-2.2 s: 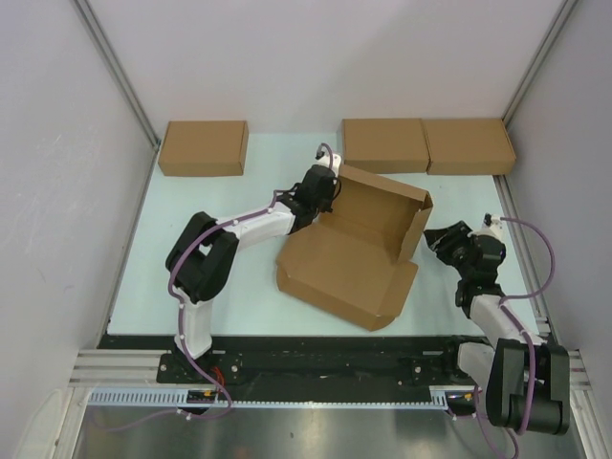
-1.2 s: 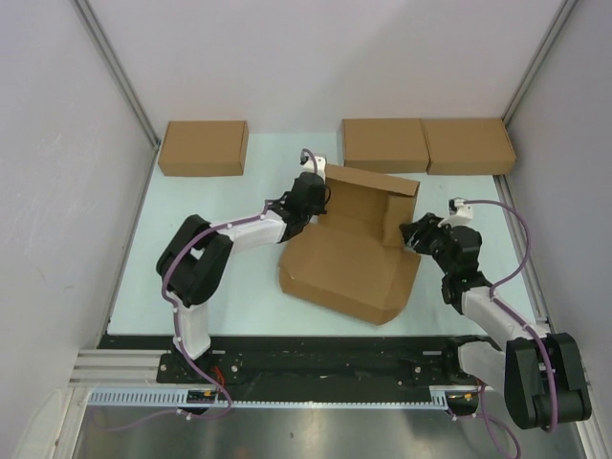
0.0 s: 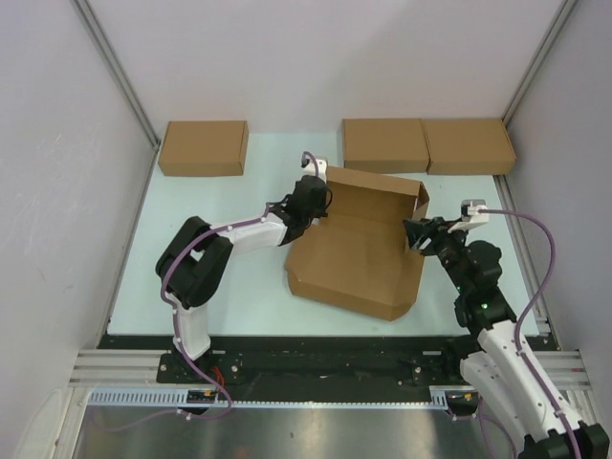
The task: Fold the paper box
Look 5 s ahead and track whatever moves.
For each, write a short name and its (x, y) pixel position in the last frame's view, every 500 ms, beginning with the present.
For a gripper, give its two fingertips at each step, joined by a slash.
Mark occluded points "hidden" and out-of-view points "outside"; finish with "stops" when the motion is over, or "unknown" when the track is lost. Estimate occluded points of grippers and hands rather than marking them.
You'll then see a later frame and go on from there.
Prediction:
brown cardboard box with open lid: (359, 245) (359, 245) (358, 245) (358, 245) (360, 245) (362, 245) (363, 247) (366, 244) (367, 242) (366, 243) (358, 223)
robot's left gripper: (318, 200)/(318, 200) (318, 200)/(318, 200) (318, 201)/(318, 201) (317, 204)/(317, 204) (318, 206)/(318, 206) (317, 209)/(317, 209) (317, 213)/(317, 213) (316, 213)/(316, 213) (316, 213)/(316, 213) (316, 214)/(316, 214) (306, 236)/(306, 236)
robot's right gripper: (406, 219)/(422, 219) (425, 226)/(440, 231) (414, 227)/(429, 231) (400, 218)/(416, 221) (405, 212)/(421, 216) (412, 212)/(420, 215) (414, 214)/(415, 214) (412, 213)/(420, 217) (413, 213)/(413, 213) stops

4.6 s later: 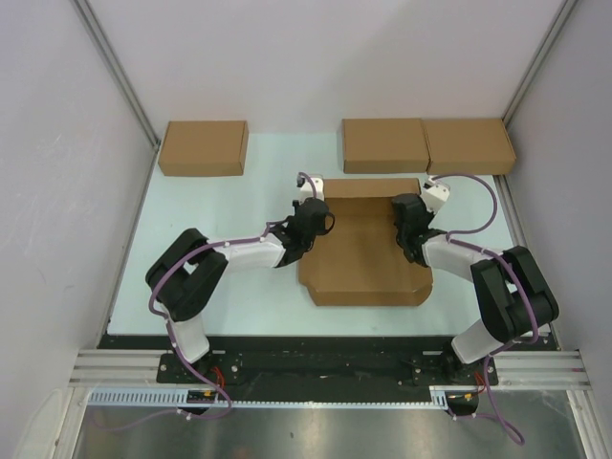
brown cardboard box with open lid: (366, 243) (358, 221) (355, 228) (352, 243) (351, 245) (348, 245) (351, 242) (355, 238) (360, 234) (358, 240) (355, 242)
robot's left gripper: (315, 214)/(316, 214) (306, 236)/(306, 236) (287, 223)/(300, 222) (281, 212)/(297, 211) (296, 208)/(312, 208) (311, 191)/(314, 191) (310, 194)/(311, 194) (307, 197)/(307, 197) (304, 198)/(304, 198) (307, 198)/(307, 198) (308, 198)/(309, 198)
robot's right gripper: (413, 215)/(413, 215) (414, 216)/(414, 216) (412, 217)/(412, 217) (407, 221)/(407, 221) (405, 223)/(405, 223) (403, 223)/(403, 223) (401, 224)/(401, 224) (395, 227)/(404, 228) (397, 219)/(430, 223) (404, 177)/(427, 191) (391, 184)/(410, 194)

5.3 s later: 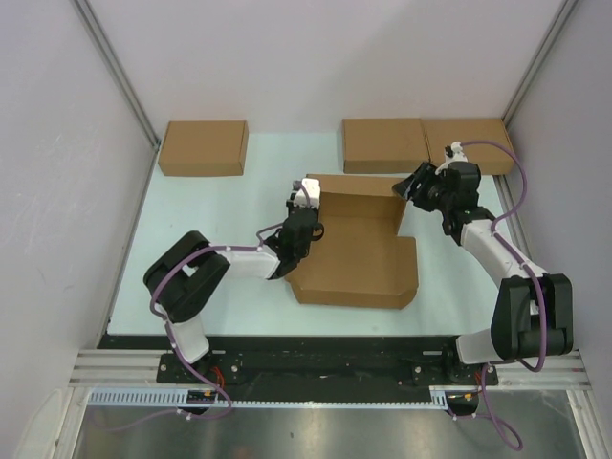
robot's left gripper: (304, 202)/(311, 203) (292, 196)/(308, 198) (273, 175)/(298, 171) (297, 192)/(317, 189) (302, 185)/(308, 183) (303, 185)/(308, 183) (304, 186)/(308, 184) (304, 186)/(308, 184) (285, 181)/(298, 177) (262, 244)/(276, 237) (254, 260)/(268, 253)
robot's right gripper: (395, 187)/(407, 193) (397, 186)/(407, 190) (396, 186)/(407, 191) (395, 187)/(406, 191) (392, 187)/(405, 192) (390, 189)/(404, 194) (394, 188)/(404, 194) (395, 188)/(405, 194) (399, 197)/(425, 208) (395, 225)/(421, 231) (401, 217)/(408, 219)

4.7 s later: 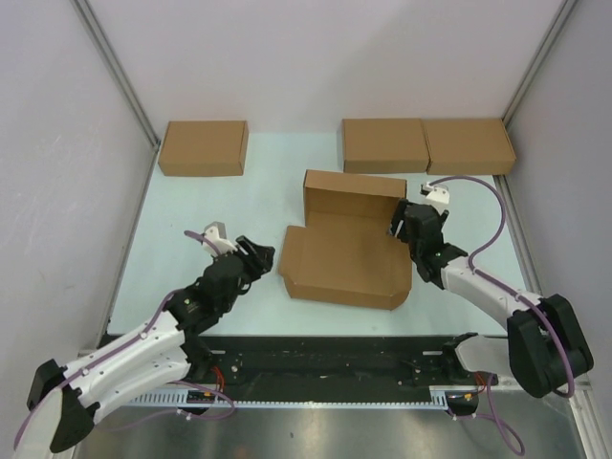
brown cardboard box with open lid: (348, 242) (345, 233) (338, 225) (327, 229) (329, 229) (329, 229) (329, 229) (332, 227) (305, 186) (306, 214) (315, 235)
robot's left gripper: (257, 254)/(271, 247) (254, 261)/(268, 254) (260, 263)/(274, 256) (261, 254)/(274, 248) (254, 256)/(267, 249) (247, 262)/(261, 256) (247, 264)/(261, 258) (248, 265)/(261, 259) (248, 265)/(262, 259) (247, 246)/(260, 240) (258, 252)/(271, 246)
robot's right gripper: (397, 218)/(421, 225) (401, 214)/(403, 215) (400, 218)/(400, 218) (380, 204)/(405, 211) (321, 186)/(347, 168) (328, 181)/(340, 161) (344, 173)/(348, 166) (354, 167)/(354, 167) (357, 150)/(357, 150) (407, 227)/(407, 227) (374, 250)/(397, 263)

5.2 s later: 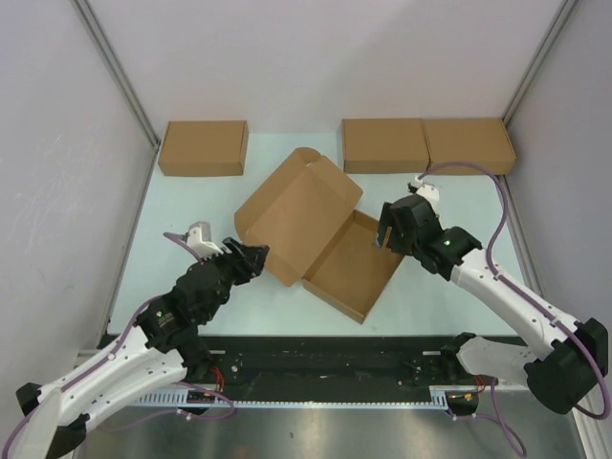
brown cardboard box with open lid: (318, 234) (319, 234) (320, 231) (336, 200) (331, 201) (330, 202) (330, 203) (333, 204) (335, 206) (337, 209) (339, 210)
robot's left gripper: (252, 251)/(266, 246) (249, 259)/(262, 255) (247, 260)/(260, 256) (249, 260)/(267, 256) (263, 242)/(286, 242) (279, 245)/(294, 247) (284, 252)/(286, 253) (286, 250)/(286, 250) (285, 251)/(289, 252) (289, 243)/(291, 243) (291, 244)/(291, 244)
robot's right gripper: (379, 235)/(407, 241) (375, 222)/(398, 215) (376, 233)/(385, 230) (382, 240)/(384, 240) (382, 240)/(383, 240) (379, 241)/(379, 241) (378, 245)/(379, 245) (378, 248)/(378, 248) (380, 253)/(388, 253) stops

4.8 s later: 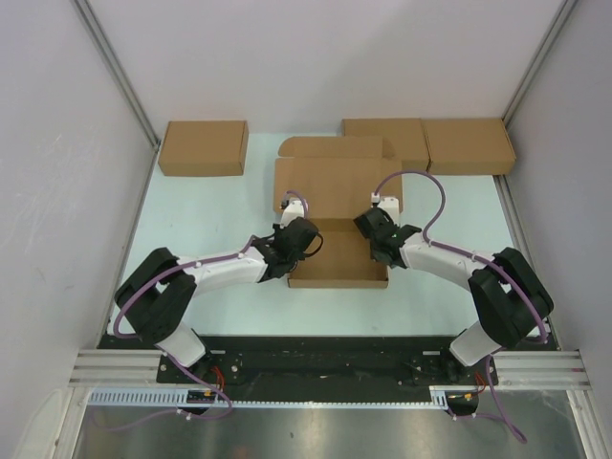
brown cardboard box with open lid: (338, 209) (339, 210) (339, 210) (339, 210) (339, 210) (339, 213) (337, 217) stops
robot's left gripper: (291, 243)/(291, 243) (282, 237)/(299, 238) (250, 198)/(275, 193) (239, 188)/(259, 178) (249, 181)/(265, 173) (248, 180)/(258, 172) (251, 181)/(260, 173) (268, 194)/(281, 188) (272, 201)/(285, 197) (277, 194)/(281, 193) (287, 184)/(287, 184)
robot's right gripper: (385, 251)/(385, 251) (384, 246)/(397, 245) (409, 197)/(440, 205) (401, 182)/(421, 190) (393, 180)/(406, 185) (392, 181)/(398, 184) (386, 183)/(387, 183) stops

